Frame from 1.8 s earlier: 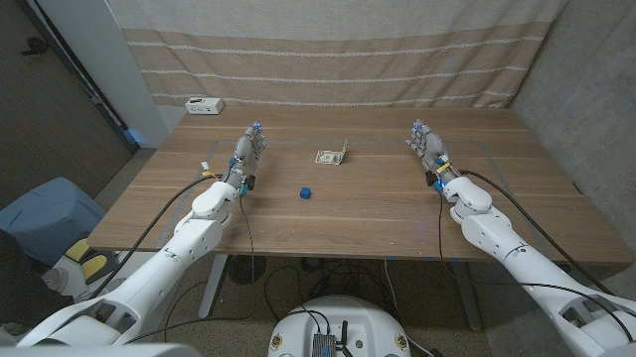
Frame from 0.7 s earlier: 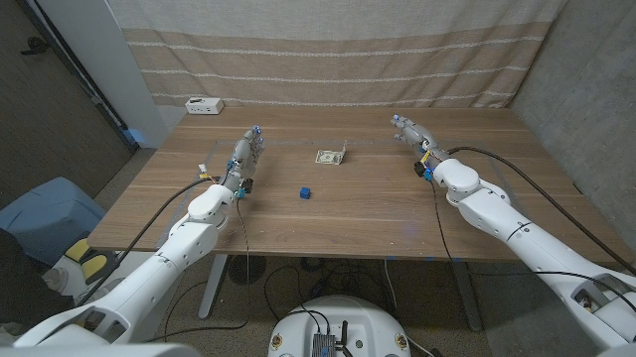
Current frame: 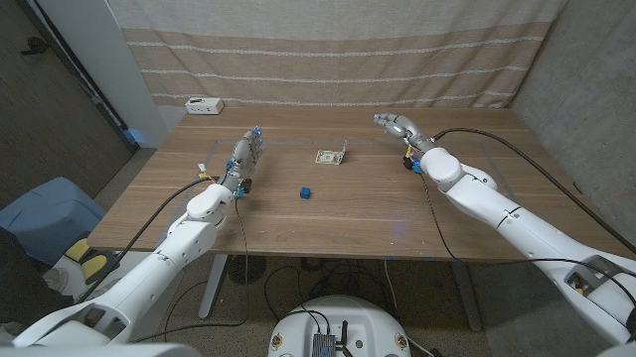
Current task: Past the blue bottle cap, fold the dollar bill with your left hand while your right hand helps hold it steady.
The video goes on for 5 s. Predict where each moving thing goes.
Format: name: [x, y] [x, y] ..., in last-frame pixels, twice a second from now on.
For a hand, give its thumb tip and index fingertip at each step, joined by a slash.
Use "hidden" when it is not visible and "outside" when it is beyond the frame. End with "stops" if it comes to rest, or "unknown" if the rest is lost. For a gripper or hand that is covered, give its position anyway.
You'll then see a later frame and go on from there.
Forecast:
dollar bill: [333, 156] [333, 156] [333, 156] [333, 156] [333, 156] [333, 156] [333, 156] [335, 156] [339, 158] [344, 159] [345, 159]
left robot hand: [262, 149]/[257, 127] [261, 150]/[256, 129] [261, 150]/[256, 128] [260, 150]/[255, 128] [260, 150]/[255, 128] [260, 152]/[255, 130] [259, 153]/[254, 131] [259, 154]/[255, 131] [261, 153]/[257, 130] [268, 151]/[265, 130] [283, 150]/[286, 133]
right robot hand: [384, 131]/[376, 116] [372, 126]/[363, 116] [362, 129]/[355, 120] [354, 133]/[348, 125] [348, 137]/[343, 130] [343, 141]/[339, 135] [341, 146]/[338, 141] [342, 150]/[341, 149] [345, 154]/[346, 155] [347, 158]/[349, 158] [348, 159]/[350, 159]

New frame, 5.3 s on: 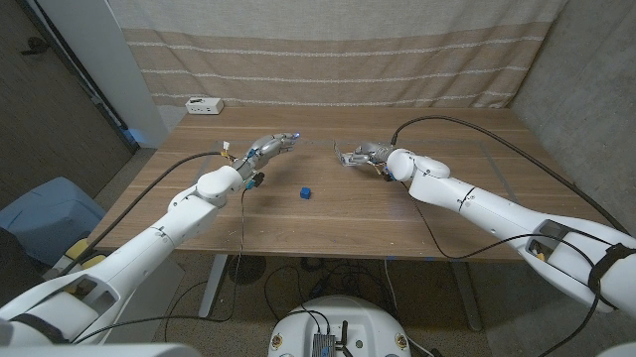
left robot hand: [291, 150]/[299, 135] [296, 147]/[306, 132] [306, 149]/[316, 135] [312, 151]/[323, 139] [316, 152]/[329, 142] [319, 153]/[333, 145] [324, 153]/[339, 147] [329, 151]/[343, 149] [334, 149]/[347, 150] [340, 146]/[351, 151] [342, 147]/[353, 153]

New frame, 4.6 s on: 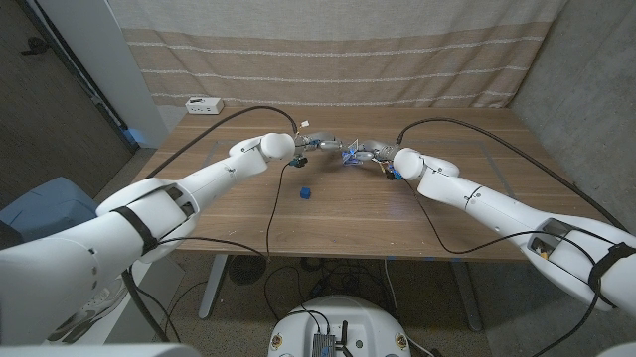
right robot hand: [354, 156]/[354, 157] [359, 151]/[357, 150] [365, 146]/[360, 143] [371, 141]/[364, 137] [363, 146]/[358, 143] [356, 152]/[353, 149] [351, 155]/[349, 153] [350, 158]/[349, 157] stops

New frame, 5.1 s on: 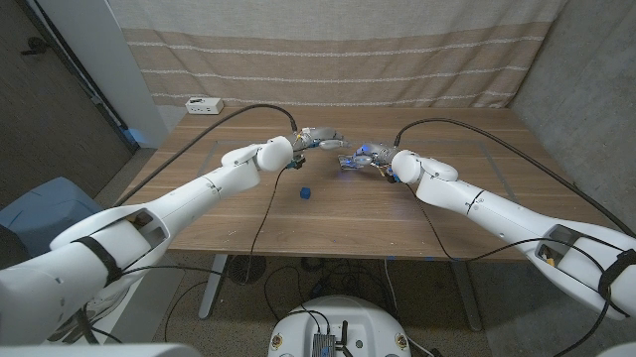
left robot hand: [344, 144]/[348, 146] [344, 144]/[346, 149] [345, 145]/[345, 152] [347, 148]/[346, 156] [349, 152]/[347, 160] [350, 155]/[347, 162] [351, 156]/[346, 163] [351, 157]/[346, 164] [349, 159]/[345, 164] [347, 159]/[344, 162] [348, 154]/[347, 159]

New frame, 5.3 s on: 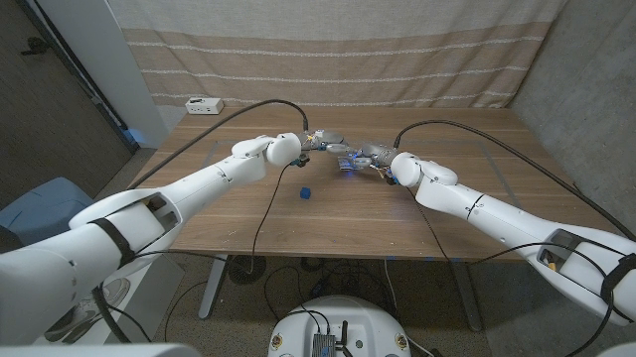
left robot hand: [350, 149]/[351, 156] [349, 151]/[348, 160] [350, 153]/[346, 162] [349, 154]/[345, 161] [349, 155]/[345, 160] [347, 145]/[351, 142] [344, 137]/[356, 130] [338, 133]/[354, 123] [333, 125]/[344, 112] [323, 124]/[333, 105] [318, 125]/[321, 103]
right robot hand: [353, 162]/[355, 159] [353, 161]/[355, 159] [352, 160]/[354, 158] [351, 160]/[353, 158] [351, 161]/[353, 158] [350, 161]/[352, 158] [351, 159]/[349, 156] [356, 153]/[346, 148] [359, 147]/[348, 137] [361, 142]/[353, 128] [362, 138]/[358, 121]

